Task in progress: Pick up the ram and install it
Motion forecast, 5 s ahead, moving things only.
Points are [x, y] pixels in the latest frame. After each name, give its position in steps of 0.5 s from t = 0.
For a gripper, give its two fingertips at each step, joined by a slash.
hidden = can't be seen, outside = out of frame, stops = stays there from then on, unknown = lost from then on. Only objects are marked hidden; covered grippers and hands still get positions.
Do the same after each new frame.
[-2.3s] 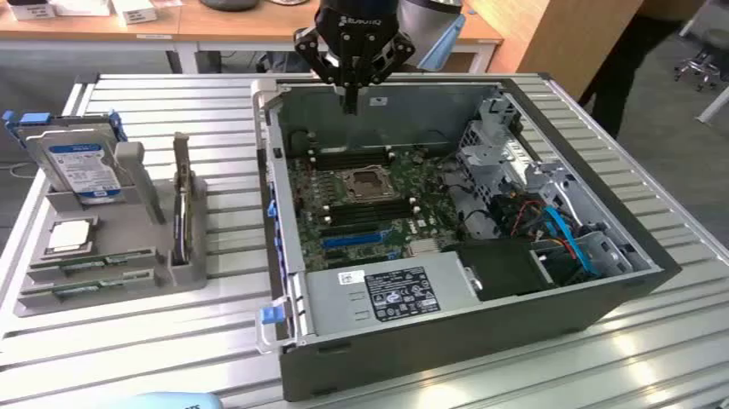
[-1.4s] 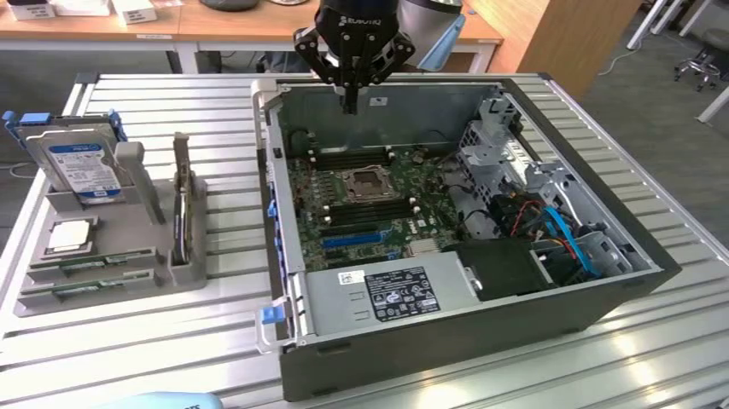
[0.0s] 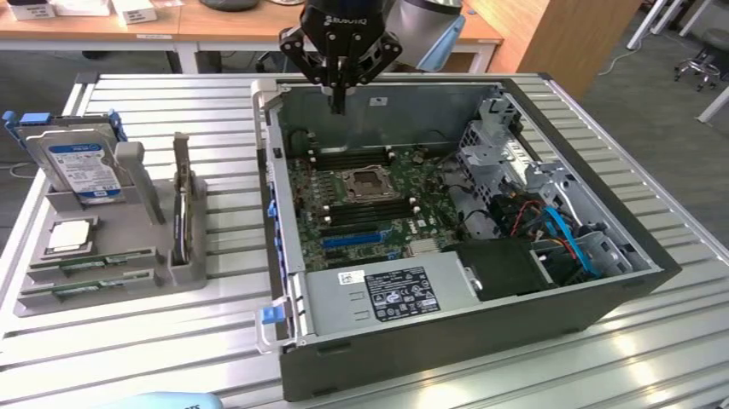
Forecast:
gripper: [337, 109]/[336, 109] [330, 110]/[329, 110] [323, 110]/[323, 110] [318, 110]/[317, 110] [314, 110]/[314, 110] [312, 110]/[312, 110] [311, 110]/[311, 110] stops

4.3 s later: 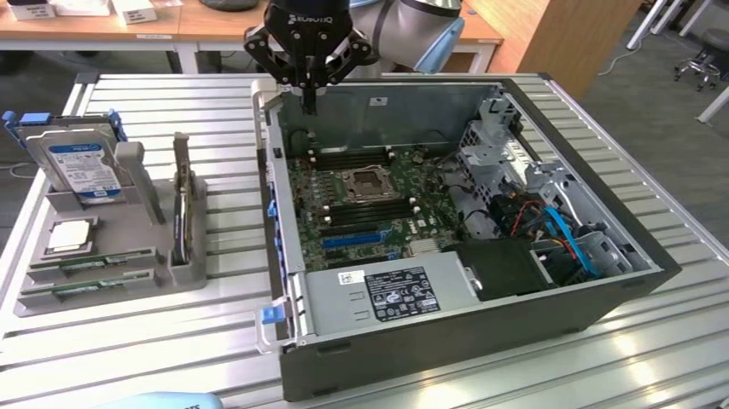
gripper: [308, 110]/[308, 110] [307, 110]/[307, 110] [304, 110]/[304, 110] [300, 110]/[300, 110] [296, 110]/[295, 110] [291, 110]/[290, 110] [284, 110]/[284, 110] [277, 111]/[277, 111] [270, 111]/[269, 111] [262, 111]/[262, 111] [254, 111]/[254, 111]

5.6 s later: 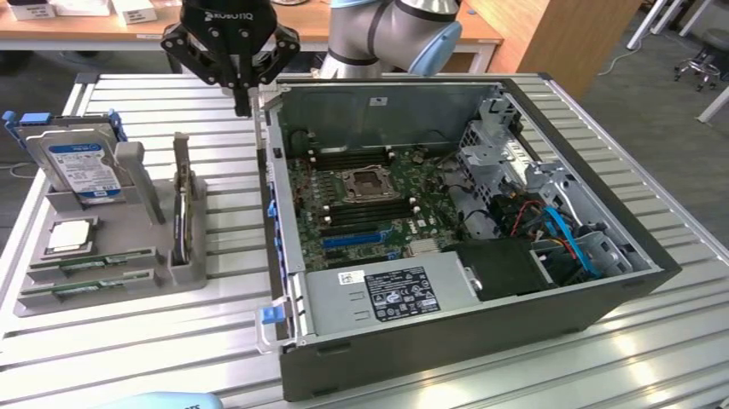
gripper: [245, 111]/[245, 111] [237, 111]/[237, 111] [229, 111]/[229, 111] [221, 111]/[221, 111] [213, 111]/[212, 111] [205, 111]/[205, 111] [198, 112]/[198, 112] [192, 112]/[191, 112] [184, 112]/[184, 112] [177, 112]/[177, 112] [170, 112]/[170, 112]

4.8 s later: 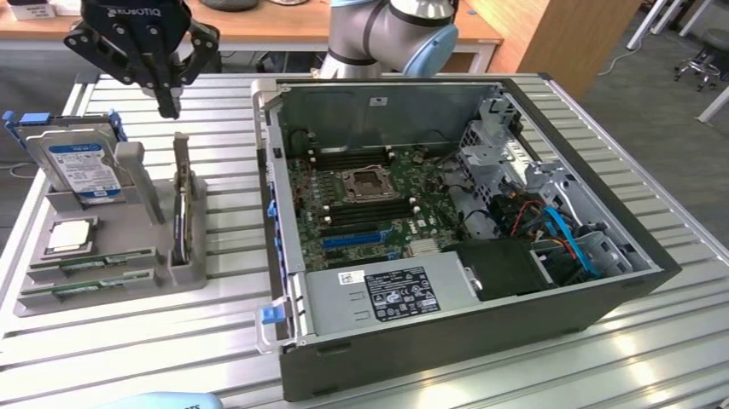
gripper: [173, 112]/[173, 112] [166, 112]/[166, 112] [159, 113]/[159, 113] [153, 113]/[152, 113] [146, 113]/[146, 113] [141, 113]/[141, 113] [136, 113]/[135, 113] [130, 113]/[130, 113] [122, 114]/[122, 114] [112, 114]/[112, 114] [102, 115]/[102, 115]

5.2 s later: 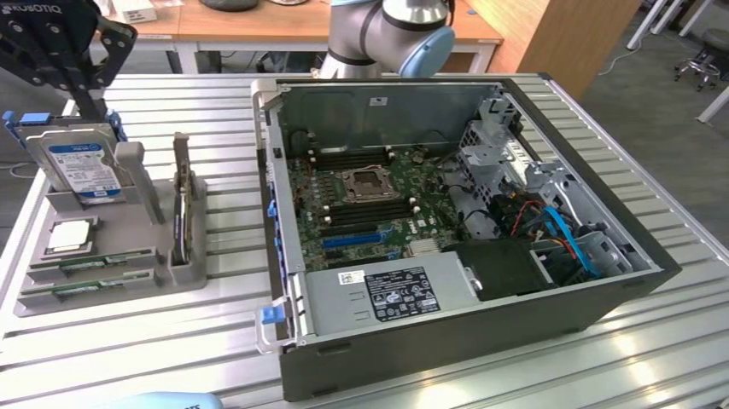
gripper: [98, 115]/[98, 115] [88, 116]/[87, 116] [77, 116]/[77, 116] [68, 117]/[67, 117] [58, 117]/[58, 117] [50, 118]/[50, 118] [50, 118]/[50, 118] [50, 118]/[50, 118] [49, 119]/[49, 119] [48, 123]/[47, 123] [46, 127]/[45, 127]

